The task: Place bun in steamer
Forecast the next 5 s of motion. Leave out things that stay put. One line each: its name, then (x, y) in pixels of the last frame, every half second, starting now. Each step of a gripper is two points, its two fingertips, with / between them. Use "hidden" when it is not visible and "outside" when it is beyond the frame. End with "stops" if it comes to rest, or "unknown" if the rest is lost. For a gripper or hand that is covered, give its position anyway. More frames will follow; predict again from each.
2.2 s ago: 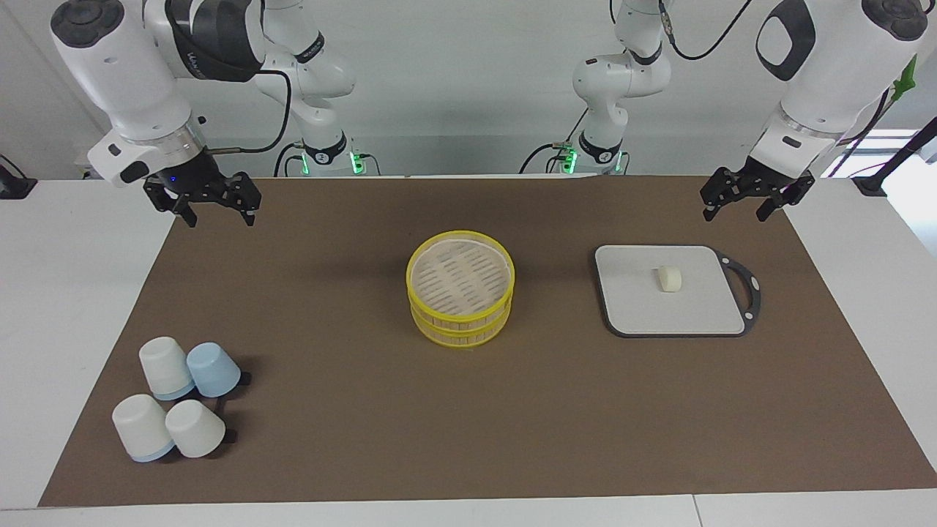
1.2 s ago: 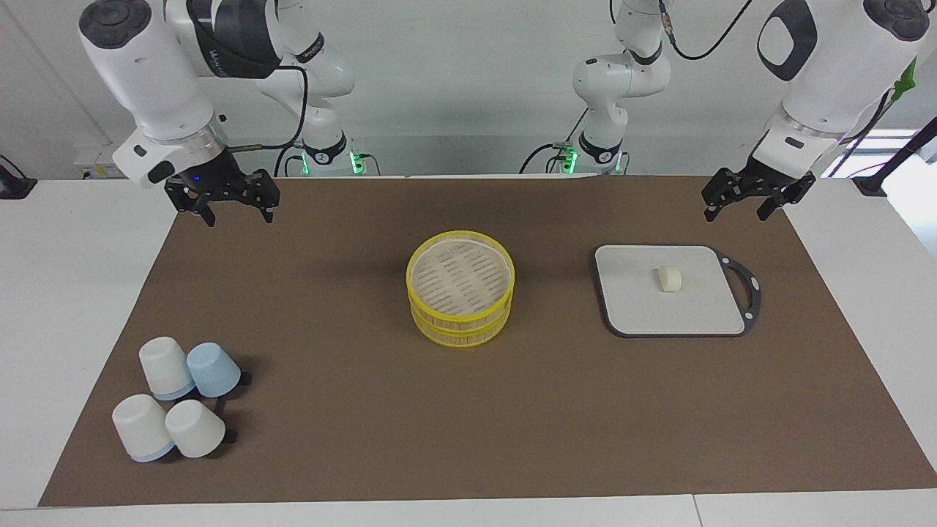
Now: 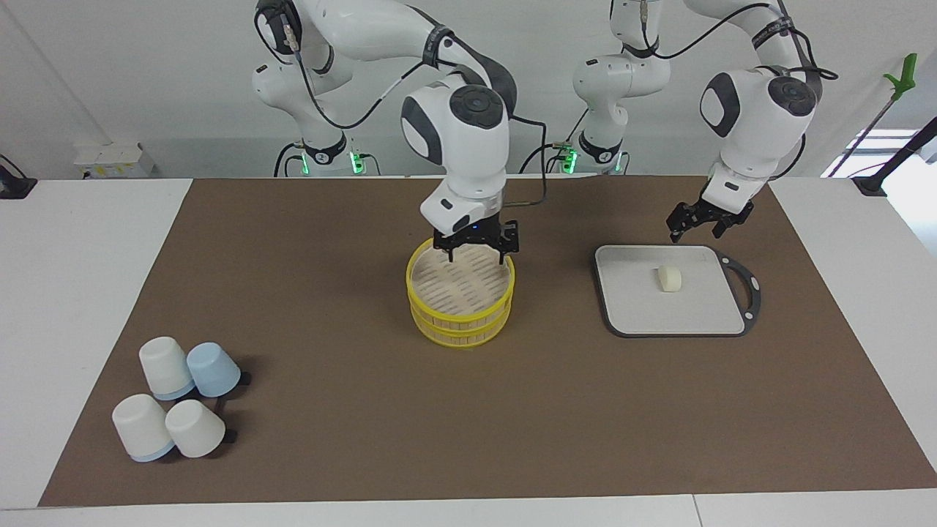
yellow-rimmed steamer lid: (460, 281) (460, 281) (460, 281) (460, 281) (460, 281) (458, 280) (418, 262) (329, 279) (317, 284) (295, 290) (283, 290)
small white bun: (669, 278) (669, 278) (669, 278) (669, 278) (669, 278) (669, 278) (670, 280) (675, 280) (660, 276) (528, 265) (487, 279)
robot's left gripper: (673, 244)/(712, 239) (665, 261)/(702, 256) (658, 271)/(694, 267) (654, 274)/(690, 270) (653, 279)/(688, 274) (652, 282)/(686, 278) (654, 282)/(679, 279) (664, 281)/(675, 279) (614, 273)/(628, 269) (515, 264)/(529, 260) (467, 288)/(482, 285)
robot's right gripper: (469, 261)/(514, 265) (500, 273)/(543, 275) (497, 281)/(538, 283) (493, 279)/(531, 282) (503, 280)/(513, 281) (504, 273)/(508, 273) (478, 255)/(482, 255) (394, 270)/(399, 270) (379, 275)/(384, 275) (359, 281)/(364, 281) (347, 281)/(352, 281)

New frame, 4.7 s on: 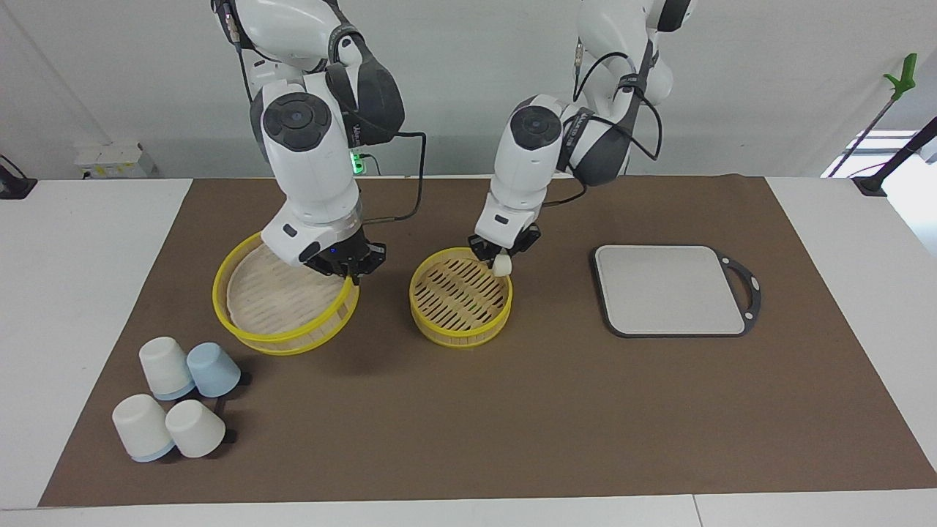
yellow-rimmed steamer lid: (286, 291) (281, 290) (279, 289) (278, 287) (278, 287) (278, 288) (290, 291) (330, 288) (409, 269) (447, 275) (456, 279)
small white bun: (501, 263) (477, 288) (469, 296) (463, 295) (459, 293) (458, 292) (458, 291) (458, 290) (458, 290) hidden hidden
robot's left gripper: (490, 267)/(504, 263) (464, 294)/(479, 291) (460, 300)/(474, 297) (451, 295)/(465, 292) (445, 294)/(468, 290) (441, 297)/(479, 287) (538, 288)/(574, 268) (694, 261)/(728, 242) (704, 233)/(741, 220) (715, 226)/(753, 214) (714, 212)/(754, 202)
robot's right gripper: (350, 282)/(355, 282) (345, 281)/(350, 281) (344, 280)/(349, 280) (343, 279)/(348, 279) (343, 279)/(348, 279) (342, 280)/(347, 280) (344, 284)/(349, 284) (425, 273)/(430, 273) (484, 272)/(489, 273) (500, 278)/(504, 279) (510, 283)/(514, 283)

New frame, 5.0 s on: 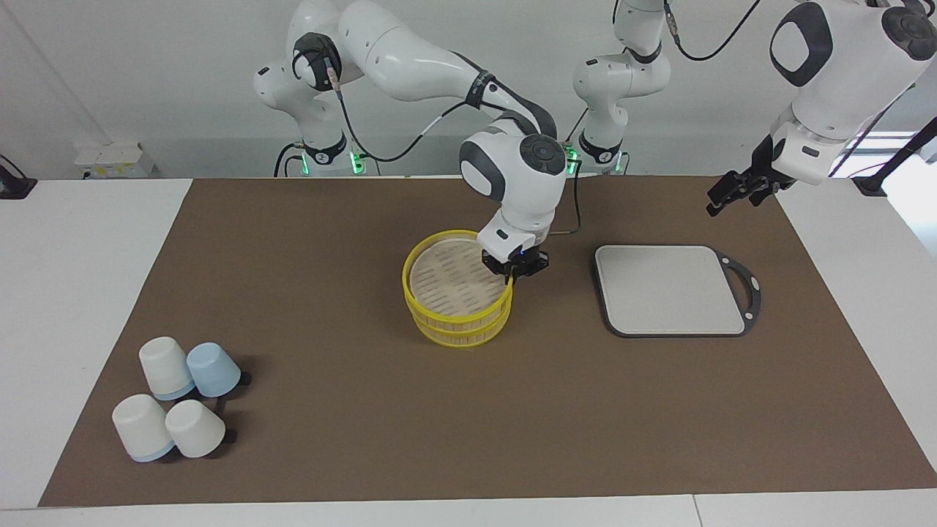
robot's right gripper: (510, 283)/(514, 283) (513, 285)/(518, 286) (512, 288)/(516, 288) (511, 286)/(515, 286) (506, 282)/(510, 282) (504, 281)/(508, 281) (506, 283)/(510, 283) (509, 282)/(513, 282) (508, 283)/(512, 283) (495, 273)/(522, 274) (387, 250)/(438, 251)

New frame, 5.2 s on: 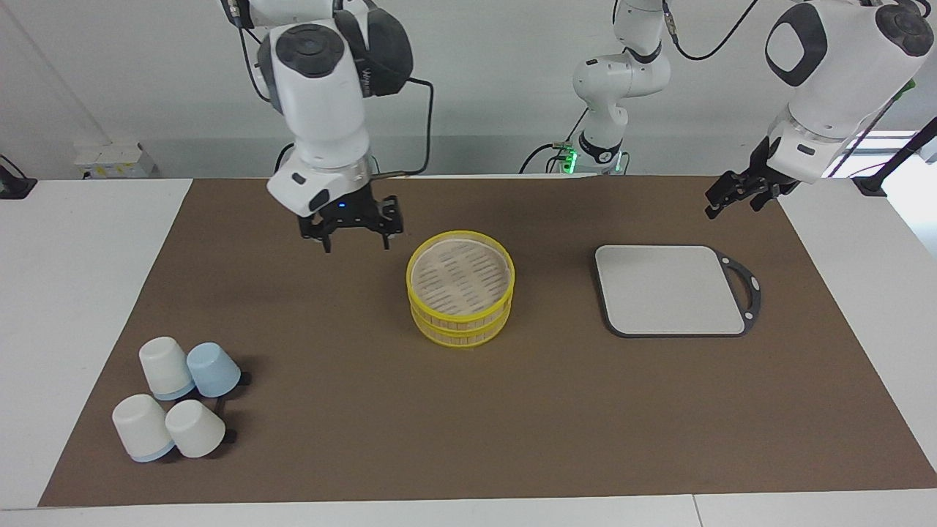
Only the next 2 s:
robot's right gripper: (338, 249)/(391, 247) (217, 238)/(273, 236) (207, 223)/(260, 223) (194, 222)/(246, 221) (195, 222)/(246, 221)

